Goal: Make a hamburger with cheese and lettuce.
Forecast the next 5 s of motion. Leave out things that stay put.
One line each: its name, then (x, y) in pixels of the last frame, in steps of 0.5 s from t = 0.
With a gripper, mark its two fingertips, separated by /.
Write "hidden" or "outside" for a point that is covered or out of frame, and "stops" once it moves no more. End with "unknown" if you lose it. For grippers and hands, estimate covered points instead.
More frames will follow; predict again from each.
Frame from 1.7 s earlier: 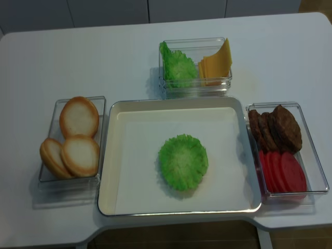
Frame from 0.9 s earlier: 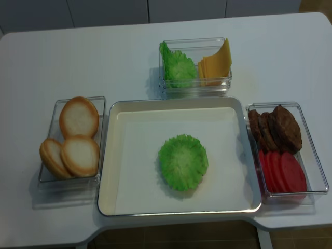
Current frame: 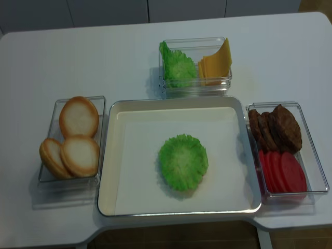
red tomato slice: (266, 171) (266, 171) (266, 171) (266, 171) (266, 171) (266, 171) (265, 171) (266, 167) (271, 146) (276, 125) (255, 123)
black robot gripper: outside outside outside outside (260, 164)/(271, 162) (260, 166)/(270, 164) (260, 167)/(269, 166) (263, 162)/(269, 161) (270, 139)/(276, 138) (276, 115)/(283, 114) (254, 116)/(260, 114)

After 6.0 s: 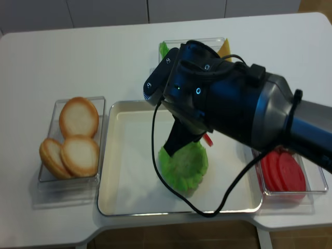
red tomato slice: (199, 129) (193, 135) (191, 140) (191, 139) hidden hidden hidden (189, 144) (188, 149) (187, 155) (184, 163)
black robot gripper: (194, 130)/(198, 125) (189, 136)/(193, 131) (185, 141)/(189, 136) (185, 140)/(189, 135) (184, 140)/(188, 135) (184, 142)/(188, 136) (184, 143)/(188, 137) (184, 146)/(188, 140) (183, 149)/(188, 144) (182, 155)/(188, 149) (179, 163)/(190, 155)

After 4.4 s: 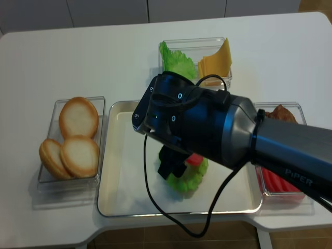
red tomato slice: (188, 152) (184, 162) stops
black robot gripper: (183, 152)/(187, 147) (179, 162)/(189, 155) (181, 162)/(192, 154) (234, 118)/(249, 111) (301, 118)/(315, 114) outside outside outside outside outside outside

